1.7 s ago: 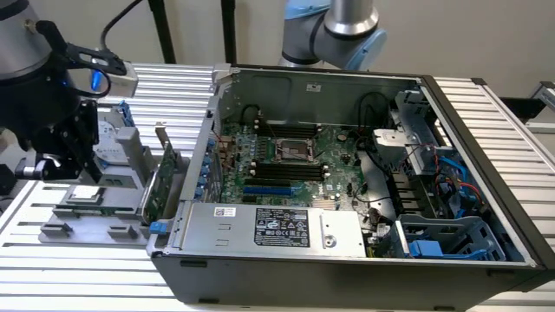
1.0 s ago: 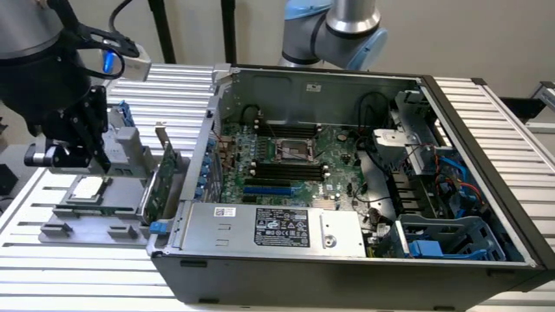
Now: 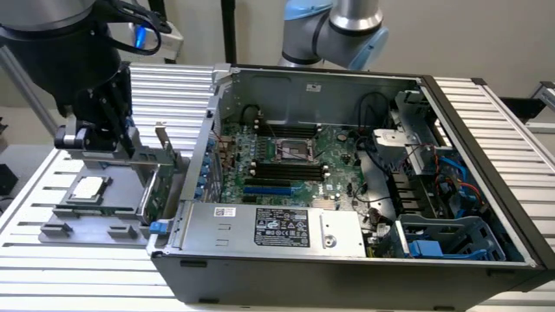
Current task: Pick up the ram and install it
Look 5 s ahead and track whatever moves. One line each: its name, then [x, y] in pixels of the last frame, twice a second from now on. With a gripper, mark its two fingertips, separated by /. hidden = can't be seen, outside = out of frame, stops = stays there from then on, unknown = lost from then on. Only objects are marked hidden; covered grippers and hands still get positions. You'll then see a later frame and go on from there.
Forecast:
green RAM stick: [122, 157] [135, 152] [151, 150] [168, 149] [187, 150] [206, 150] [224, 150] [242, 151] [259, 151] [273, 150] [281, 145]
gripper: [127, 157]/[127, 157] [143, 151]/[143, 151] [161, 151]/[161, 151] [179, 151]/[179, 151] [197, 151]/[197, 151] [214, 152]/[214, 152] [232, 152]/[232, 152] [249, 152]/[249, 152] [267, 153]/[267, 153] [284, 154]/[284, 154] [296, 151]/[296, 151]

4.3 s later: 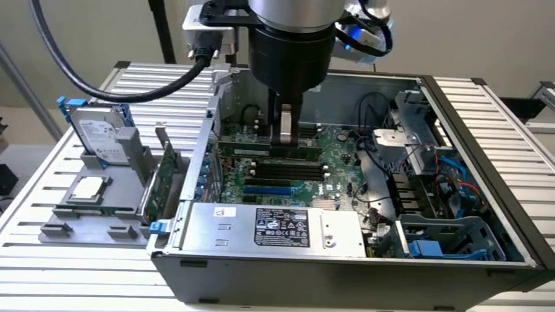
green RAM stick: [270, 152] [277, 147] [285, 143] [293, 138] [301, 133] [300, 131] stops
gripper: [277, 153]/[277, 153] [293, 152]/[293, 152] [300, 147]/[300, 147] [305, 140]/[305, 140] [307, 136]/[307, 136] [307, 133]/[307, 133] stops

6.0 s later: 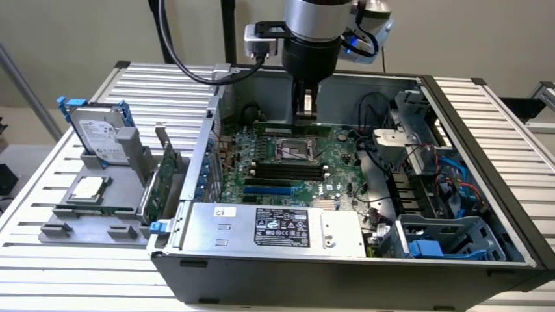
green RAM stick: [292, 130] [292, 133] [291, 137] [291, 141] [291, 146] [290, 150] [290, 153] [290, 157] [290, 159] stops
gripper: [298, 131]/[298, 131] [297, 135]/[297, 135] [297, 139]/[297, 139] [296, 143]/[296, 143] [296, 147]/[296, 147] [296, 151]/[296, 151] [296, 154]/[296, 154] [296, 158]/[296, 158] [295, 161]/[295, 161] [295, 164]/[295, 164] [296, 166]/[296, 166]

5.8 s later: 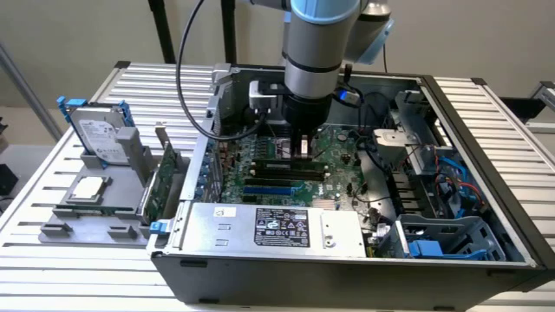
gripper: [296, 167]/[296, 167] [296, 168]/[296, 168] [296, 169]/[296, 169] [296, 171]/[296, 171] [296, 171]/[296, 171] [295, 171]/[295, 171] [295, 171]/[295, 171] [295, 172]/[295, 172] [295, 164]/[296, 178] [294, 151]/[298, 184] [295, 144]/[299, 177]

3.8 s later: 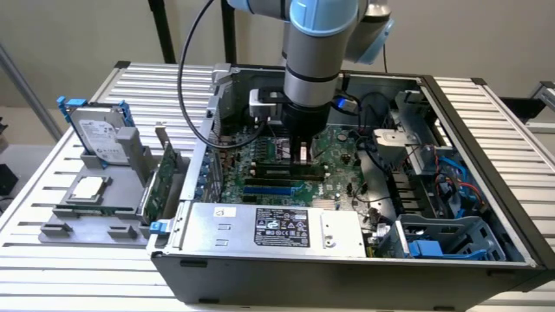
gripper: [295, 172]/[295, 172] [294, 152]/[297, 186] [295, 146]/[298, 180] [296, 162]/[296, 162] [296, 162]/[296, 162] [296, 162]/[296, 162] [296, 162]/[296, 162] [295, 164]/[295, 164] stops

